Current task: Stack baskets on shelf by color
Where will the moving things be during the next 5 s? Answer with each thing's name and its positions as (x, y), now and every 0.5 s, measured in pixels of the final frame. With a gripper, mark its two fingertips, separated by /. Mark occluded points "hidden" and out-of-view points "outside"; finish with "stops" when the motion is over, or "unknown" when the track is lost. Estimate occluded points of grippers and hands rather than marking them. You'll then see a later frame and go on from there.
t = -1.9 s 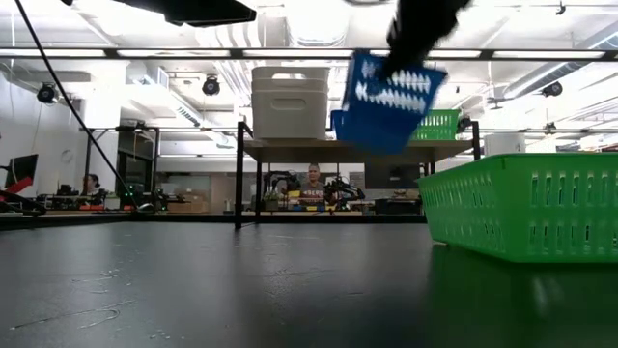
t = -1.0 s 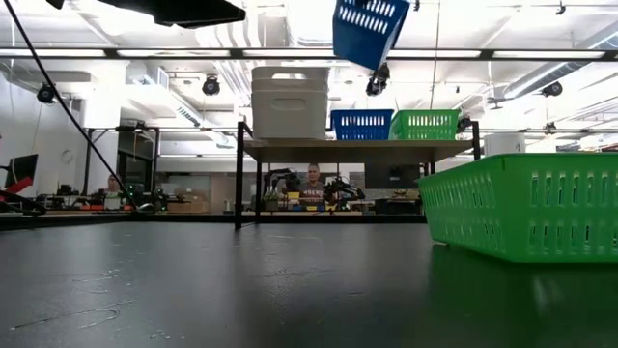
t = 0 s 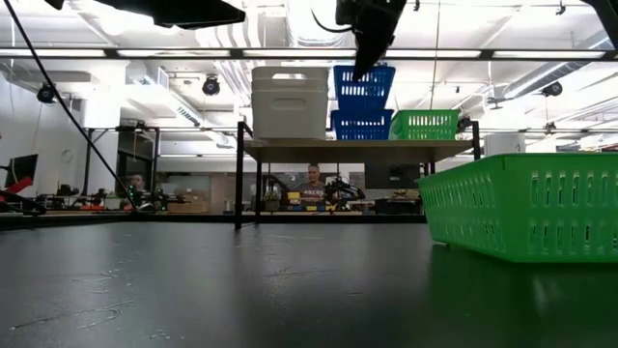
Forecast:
blue slotted basket: (363, 89) (360, 101) (360, 108) (361, 115) (362, 122) stops
left gripper: (245, 13)/(243, 20) (245, 13)/(243, 20) (245, 13)/(243, 20) (245, 12)/(243, 20) (245, 12)/(243, 19) (246, 5)/(245, 12) (248, 0)/(247, 7) (232, 7)/(232, 11) (204, 20)/(208, 20) (198, 22)/(203, 21) (198, 21)/(203, 20)
right gripper: (352, 80)/(355, 81) (350, 93)/(353, 94) (350, 102)/(353, 103) (360, 102)/(359, 103) (380, 86)/(371, 88) (374, 46)/(374, 48) (388, 39)/(395, 58) (449, 54)/(471, 79) (527, 69)/(571, 84) (532, 70)/(589, 66) (523, 74)/(587, 56)

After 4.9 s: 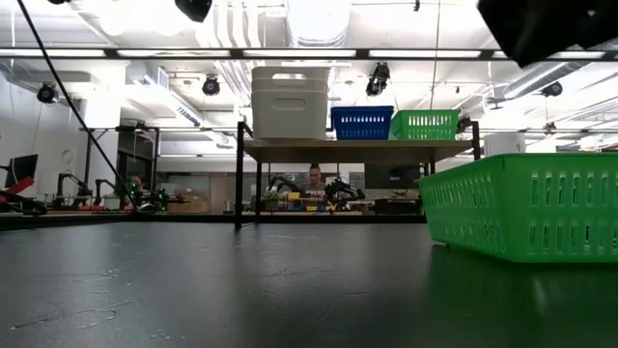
green slotted basket: (531, 207) (531, 207) (531, 207) (521, 193) (473, 124) (425, 54) (402, 28) (411, 41) (414, 65) (416, 82) (418, 96)
right gripper: (521, 67)/(586, 47) (529, 104)/(590, 89) (537, 142)/(594, 131) (533, 157)/(583, 150) (484, 82)/(512, 79) (436, 7)/(442, 9) outside (407, 20)/(411, 22) (408, 46)/(412, 48) (409, 68)/(412, 70) (410, 85)/(413, 87)

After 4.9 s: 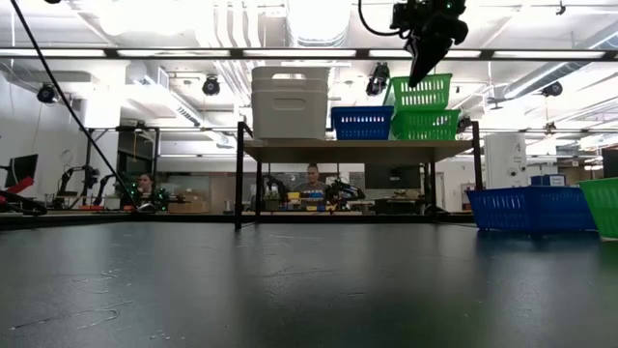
green slotted basket: (418, 96) (419, 97) (420, 99) (421, 101) (421, 101) (423, 105) (424, 109) (425, 114) (425, 118) stops
right gripper: (409, 85)/(412, 87) (411, 84)/(414, 86) (413, 82)/(416, 84) (414, 81)/(418, 83) (412, 82)/(416, 84) (414, 85)/(418, 87) (423, 89)/(427, 91) (425, 94)/(428, 96) (432, 96)/(435, 98) (443, 96)/(447, 98) (489, 146)/(494, 147)

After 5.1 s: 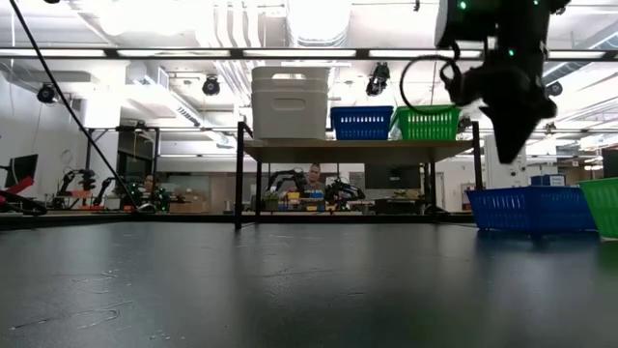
blue slotted basket: (536, 209) (536, 209) (536, 209) (507, 191) (479, 173) (434, 113) (375, 15) (363, 13) (365, 66) (367, 108) (367, 111)
right gripper: (502, 162)/(508, 163) (499, 182)/(515, 182) (497, 210)/(505, 211) (489, 184)/(496, 185) (481, 158)/(487, 160) (466, 119)/(472, 121) outside outside outside (371, 105)/(375, 107) (371, 106)/(375, 108)

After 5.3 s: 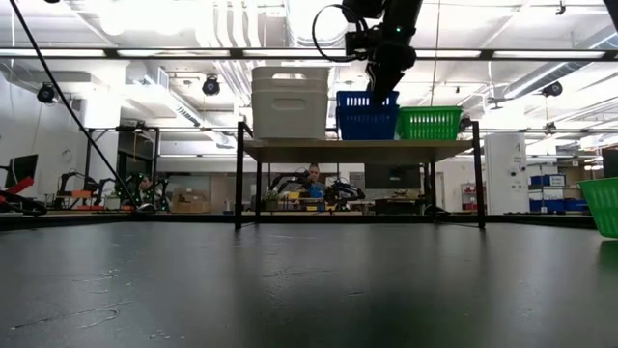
green slotted basket: (608, 208) (608, 208) (608, 208) (608, 208) (608, 208) (608, 208) (608, 208) (608, 208) (605, 208) (603, 208) (549, 150)
right gripper: (372, 107)/(376, 109) (375, 87)/(379, 89) (376, 89)/(380, 91) (395, 72)/(407, 81) (414, 56)/(434, 71) (429, 43)/(456, 63) outside outside outside outside outside

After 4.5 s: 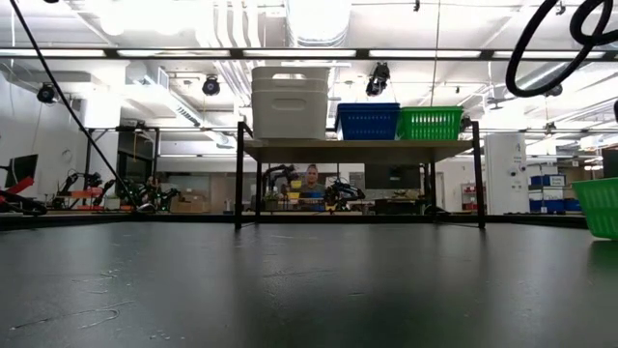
green slotted basket: (603, 208) (549, 150) (496, 92) (438, 40) (407, 21) (417, 55) (421, 80) (422, 93) (423, 102) (425, 113) (426, 118)
right gripper: outside outside (503, 48)/(511, 50) outside outside (412, 43)/(416, 44) (417, 68)/(421, 70) (417, 82)/(421, 84) (416, 91)/(420, 92) (414, 93)/(419, 94) (404, 58)/(407, 59)

